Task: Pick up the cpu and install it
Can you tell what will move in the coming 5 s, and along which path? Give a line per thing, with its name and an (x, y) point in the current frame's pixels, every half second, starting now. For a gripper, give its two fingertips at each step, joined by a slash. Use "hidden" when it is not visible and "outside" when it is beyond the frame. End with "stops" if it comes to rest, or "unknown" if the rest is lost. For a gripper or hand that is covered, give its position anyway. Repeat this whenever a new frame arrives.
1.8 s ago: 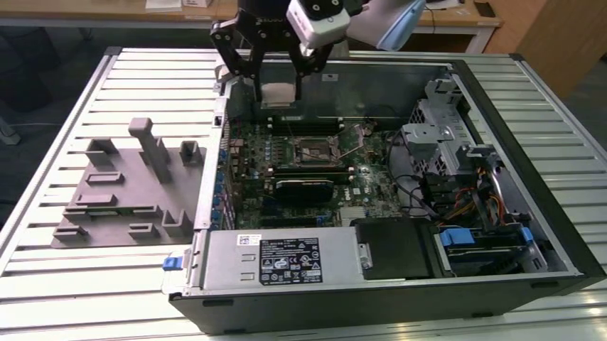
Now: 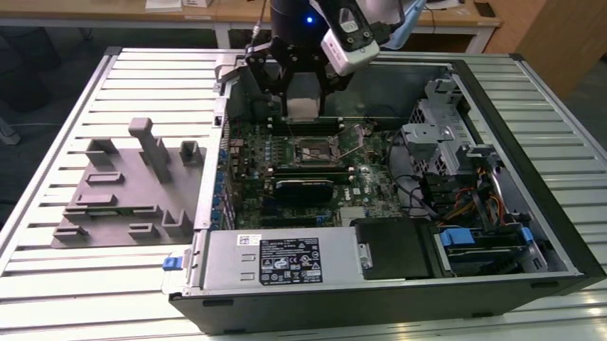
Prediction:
square silver CPU: (303, 110) (308, 112) (315, 114) (319, 116) (322, 117) (322, 117) (322, 117) (322, 118) stops
gripper: (318, 111)/(287, 113) (324, 114)/(294, 115) (330, 115)/(300, 116) (334, 116)/(304, 117) (336, 117)/(308, 118) (337, 117)/(309, 118) (336, 116)/(308, 118) (335, 117)/(308, 118) (334, 119)/(308, 120) stops

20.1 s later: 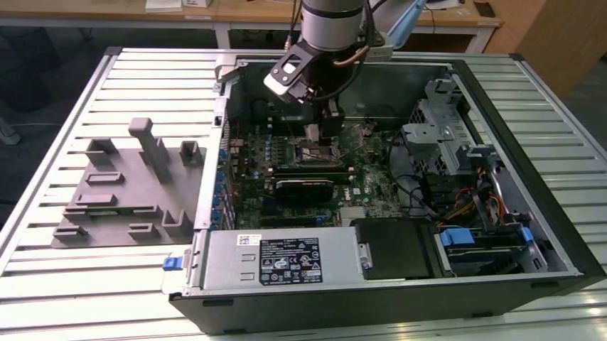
square silver CPU: (319, 132) (319, 133) (320, 135) (320, 137) (320, 139) (319, 140) (319, 141) stops
gripper: (324, 144)/(319, 126) (326, 145)/(321, 127) (325, 147)/(321, 129) (325, 149)/(321, 131) (324, 151)/(321, 134) (324, 152)/(321, 135) (323, 153)/(320, 135) (323, 154)/(320, 137) stops

